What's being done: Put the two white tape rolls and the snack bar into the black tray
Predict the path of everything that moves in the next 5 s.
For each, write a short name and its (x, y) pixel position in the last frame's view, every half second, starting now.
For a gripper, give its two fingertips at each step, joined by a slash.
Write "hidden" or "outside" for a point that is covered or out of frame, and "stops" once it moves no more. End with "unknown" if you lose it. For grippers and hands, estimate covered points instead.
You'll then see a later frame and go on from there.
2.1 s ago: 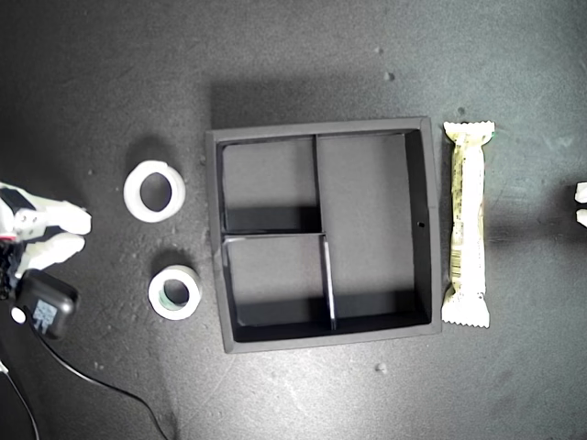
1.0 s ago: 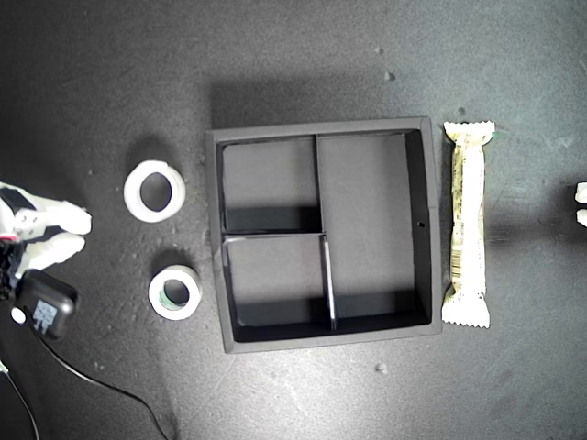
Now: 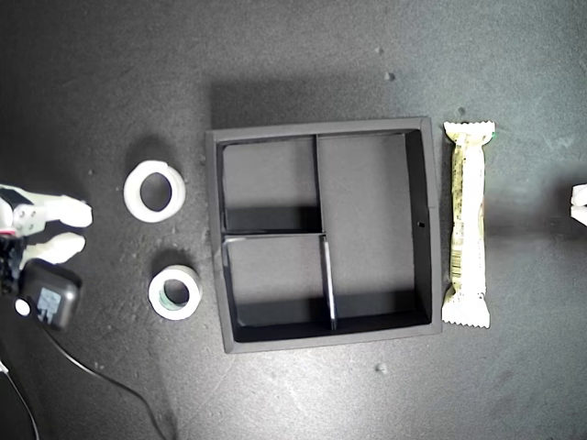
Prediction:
thin white tape roll: (154, 192) (154, 192) (154, 192) (149, 183) (142, 171) (147, 160) (201, 150) (248, 156) (262, 167) (272, 182) (268, 188)
yellow-green snack bar: (468, 225) (468, 225) (468, 225) (468, 225) (468, 225) (468, 225) (468, 224) (471, 223) (480, 229) (455, 269) (394, 279)
left gripper: (91, 215)/(83, 242) (120, 203)/(107, 240) (149, 190)/(130, 239) (150, 182)/(135, 223) (144, 175)/(135, 205) (150, 167)/(145, 188) (205, 161)/(197, 183) (256, 165)/(249, 187) (270, 174)/(263, 196) (279, 184)/(273, 212) (264, 197)/(246, 241)
right gripper: (572, 199)/(571, 212) (563, 183)/(560, 196) (554, 167)/(549, 181) (562, 170)/(557, 184) (574, 178)/(569, 192) (566, 190)/(569, 205) (486, 213)/(524, 233) (446, 217)/(491, 231) (447, 230)/(489, 236) (424, 271)/(465, 273) (388, 267)/(435, 274)

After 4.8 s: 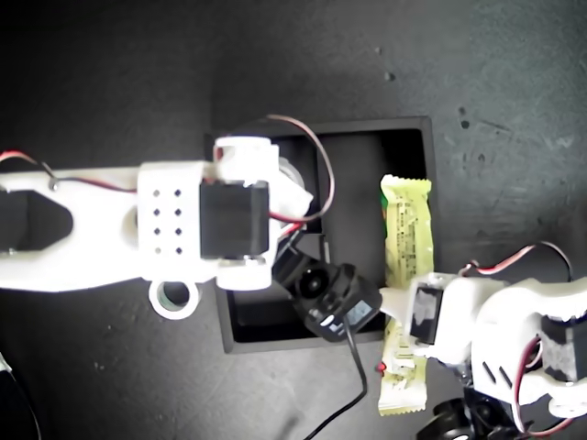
small thick white tape roll: (175, 292) (175, 292) (175, 292) (175, 292) (176, 292) (163, 276) (217, 292) (260, 294) (279, 284) stops
yellow-green snack bar: (405, 294) (378, 256) (368, 241) stops
left gripper: (282, 184)/(274, 221) (238, 216)/(203, 270) (187, 265)/(152, 319) (171, 291)/(144, 339) (183, 294)/(157, 338) (170, 278)/(160, 307) (223, 295)/(214, 317) (271, 291)/(254, 321) (301, 265)/(271, 316) (208, 223)/(195, 262) (70, 211)/(67, 229)
right gripper: (378, 295)/(417, 295) (403, 224)/(461, 243) (511, 146)/(542, 168) (575, 132)/(585, 156) (574, 165)/(585, 196) (563, 191)/(576, 222) (545, 217)/(555, 243) (541, 227)/(546, 247) (547, 225)/(547, 241) (555, 207)/(555, 223) (577, 189)/(576, 205)

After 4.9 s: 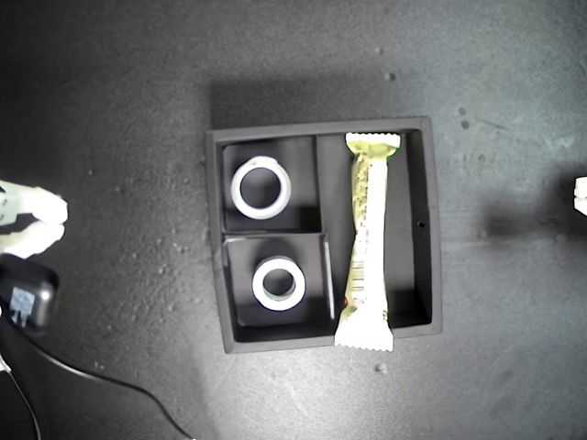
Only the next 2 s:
left gripper: (66, 212)/(62, 230) (86, 208)/(83, 224) (90, 196)/(85, 234) (94, 201)/(84, 236) (94, 201)/(84, 236)
right gripper: (576, 187)/(575, 203) (579, 198)/(578, 214) (579, 200)/(578, 216) stops

